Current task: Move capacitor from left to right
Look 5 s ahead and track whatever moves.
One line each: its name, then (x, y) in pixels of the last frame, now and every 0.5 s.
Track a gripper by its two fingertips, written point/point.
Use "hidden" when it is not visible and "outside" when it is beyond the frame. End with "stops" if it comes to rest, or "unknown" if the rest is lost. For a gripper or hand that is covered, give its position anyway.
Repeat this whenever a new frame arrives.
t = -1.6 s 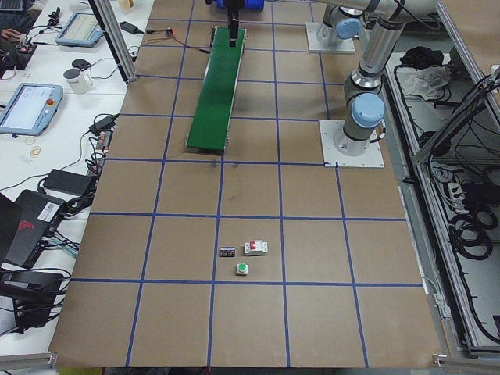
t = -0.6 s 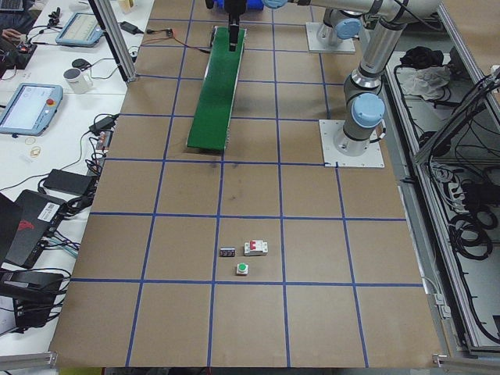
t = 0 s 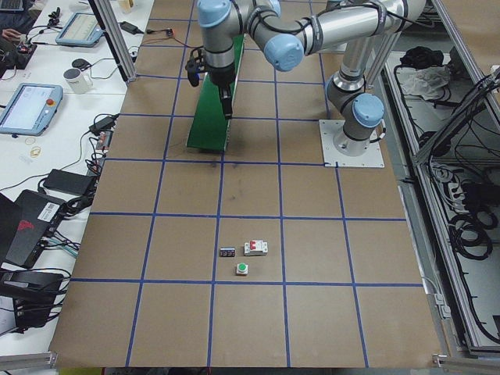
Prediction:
small dark capacitor: (227, 252) (227, 252) (227, 252) (227, 252) (227, 252) (227, 251) (227, 250) (227, 250) (221, 232) (209, 203) (200, 173)
robot's left gripper: (229, 118)/(226, 100) (221, 187)/(219, 165) (230, 236)/(229, 212) (234, 253)/(233, 229) (232, 260)/(231, 236) (227, 258)/(226, 237) (227, 254)/(227, 242) (227, 253)/(227, 244) (225, 251)/(225, 242) (209, 210)/(209, 202) (193, 164)/(195, 157)

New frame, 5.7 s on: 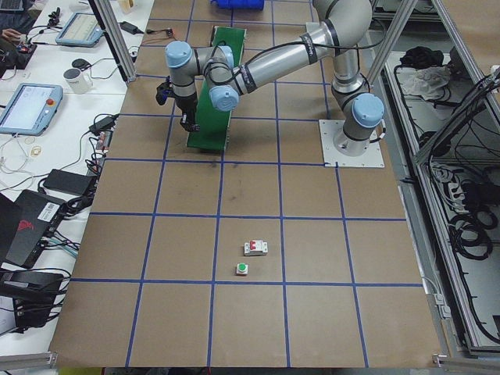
small dark capacitor: (192, 127) (200, 129) (206, 130) (208, 127) (209, 124) (211, 117) (213, 106) (215, 98) (216, 91) (218, 84) (219, 78)
robot's left gripper: (191, 132)/(192, 126) (200, 132)/(202, 127) (206, 133)/(207, 127) (207, 130)/(208, 124) (207, 127)/(208, 118) (218, 101)/(220, 87) (237, 69)/(238, 54) (239, 61)/(241, 46) stops
robot's right gripper: outside outside outside outside outside outside (249, 2)/outside (240, 20)/(239, 8) (236, 30)/(236, 21) (233, 39)/(234, 32) (228, 39)/(230, 34)

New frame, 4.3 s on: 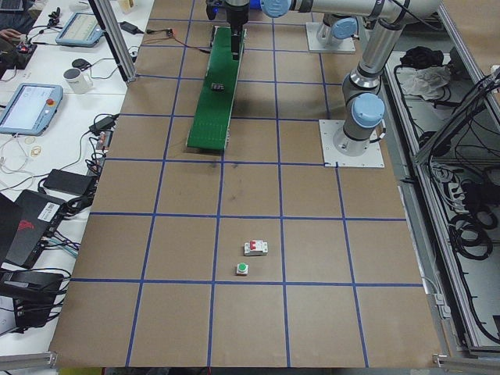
small dark capacitor: (217, 87) (219, 80) (220, 74) (222, 68) (223, 62) (224, 57) (225, 53) (226, 49) (225, 42) hidden hidden
robot's right gripper: (235, 36)/(235, 28) (230, 39)/(232, 33) (227, 41)/(229, 35) (226, 41)/(229, 36) (225, 43)/(227, 38) (223, 46)/(225, 41) (225, 53)/(227, 47) (231, 54)/(231, 49) (227, 40)/(227, 36) (225, 5)/(225, 1) outside

